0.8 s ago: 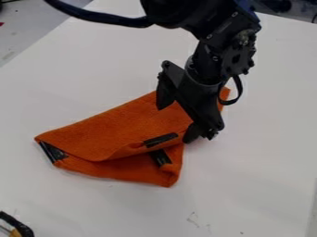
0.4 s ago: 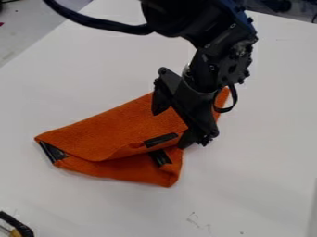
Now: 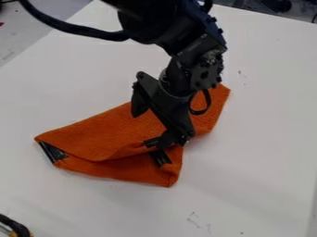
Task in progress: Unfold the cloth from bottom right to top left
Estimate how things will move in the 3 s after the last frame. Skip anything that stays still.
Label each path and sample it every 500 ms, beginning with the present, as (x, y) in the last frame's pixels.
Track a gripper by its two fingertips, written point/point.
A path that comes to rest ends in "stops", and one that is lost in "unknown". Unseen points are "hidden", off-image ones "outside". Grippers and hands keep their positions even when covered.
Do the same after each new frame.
orange cloth: (140, 133) (140, 133) (140, 133) (140, 132) (139, 131) (127, 115) (123, 116)
black robot gripper: (134, 117)/(158, 148) (129, 124)/(151, 148) (136, 134)/(157, 158) (143, 139)/(151, 146) (144, 120)/(149, 123) (115, 62)/(119, 66) (101, 67)/(104, 70)

